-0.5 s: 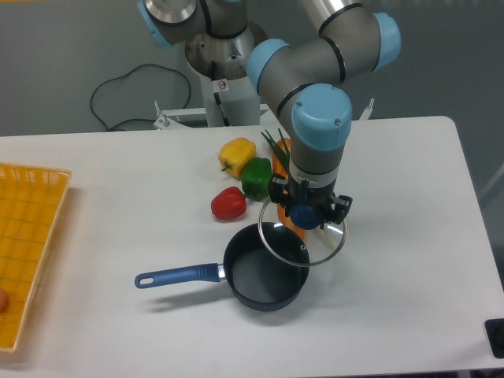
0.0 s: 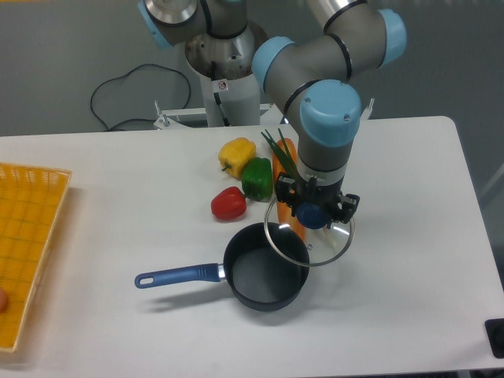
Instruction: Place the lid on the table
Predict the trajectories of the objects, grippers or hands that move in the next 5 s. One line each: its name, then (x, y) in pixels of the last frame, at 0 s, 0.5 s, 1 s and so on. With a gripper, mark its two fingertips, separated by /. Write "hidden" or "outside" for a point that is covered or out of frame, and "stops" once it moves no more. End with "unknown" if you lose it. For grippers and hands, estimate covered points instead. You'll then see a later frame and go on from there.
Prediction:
glass lid with blue knob: (310, 230) (333, 232) (357, 233) (370, 237) (384, 239) (394, 239) (397, 244) (397, 246) (397, 248) stops
gripper: (323, 224)/(300, 216) (341, 221)/(318, 213) (370, 229)/(349, 217) (385, 236)/(365, 224) (397, 241)/(377, 230) (409, 239)/(389, 227) (411, 245)/(392, 234) (411, 246)/(391, 235) (411, 249)/(391, 238) stops

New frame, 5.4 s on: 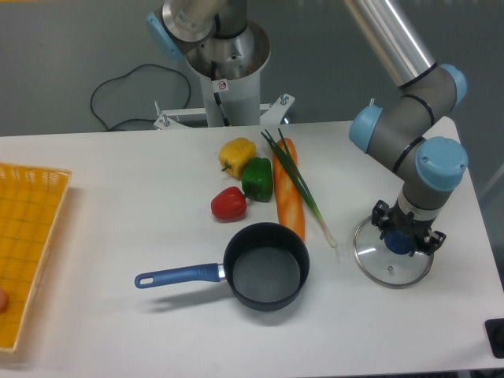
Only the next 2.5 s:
gripper: (407, 251)/(388, 240) (407, 251)/(388, 240) (410, 252)/(385, 237) (414, 253)/(382, 235) (419, 253)/(382, 231) (421, 235)/(381, 215)

